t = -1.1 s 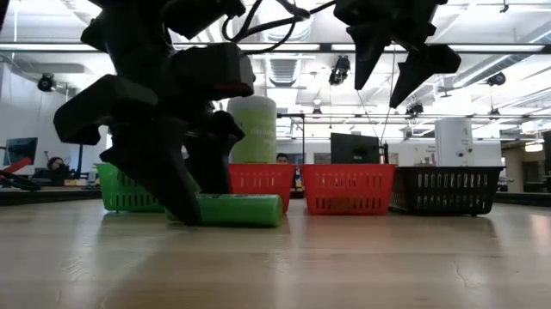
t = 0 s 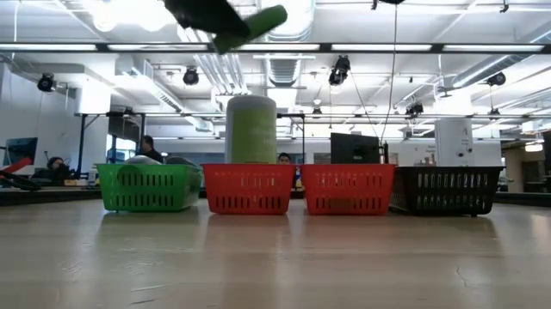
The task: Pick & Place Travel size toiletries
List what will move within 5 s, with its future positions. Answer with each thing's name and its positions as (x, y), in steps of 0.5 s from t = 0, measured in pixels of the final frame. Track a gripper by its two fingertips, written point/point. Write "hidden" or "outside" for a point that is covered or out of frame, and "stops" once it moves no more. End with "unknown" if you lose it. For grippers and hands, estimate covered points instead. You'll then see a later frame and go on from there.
small green toiletry bottle: (251, 29) (270, 3) (298, 3) (297, 6) (296, 9) (324, 60) (342, 121) (345, 168) (346, 187) stops
robot's left gripper: (242, 40)/(244, 35) (259, 14)/(261, 7) (286, 13)/(290, 7) (284, 16)/(288, 12) (285, 16)/(289, 11) (249, 62)/(254, 56) (219, 72)/(224, 63) (214, 68)/(220, 58) (193, 59)/(193, 48) (143, 30)/(145, 7) outside
robot's right gripper: outside outside/(315, 2) outside/(312, 14) outside/(319, 16) outside/(313, 15) (321, 36)/(329, 47) (351, 122)/(359, 130) (333, 129)/(343, 138) (346, 57)/(355, 71) outside/(408, 15) outside

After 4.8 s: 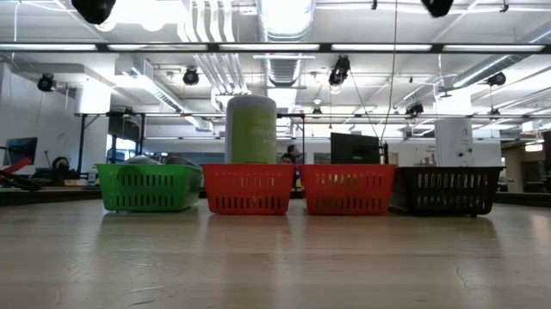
robot's left gripper: outside (137, 23)/outside (133, 84)/(115, 56) (140, 87)/(128, 61) (145, 103)/(150, 85) (145, 102)/(150, 84) (148, 81)/(134, 70) (144, 85)/(123, 73) stops
robot's right gripper: outside outside/(397, 8) (424, 90)/(421, 96) (451, 150)/(450, 152) (450, 59)/(447, 65) (451, 57)/(444, 69) (453, 54)/(443, 71) (454, 51)/(441, 73) (454, 51)/(441, 73) (440, 63)/(432, 70) (441, 65)/(437, 70)

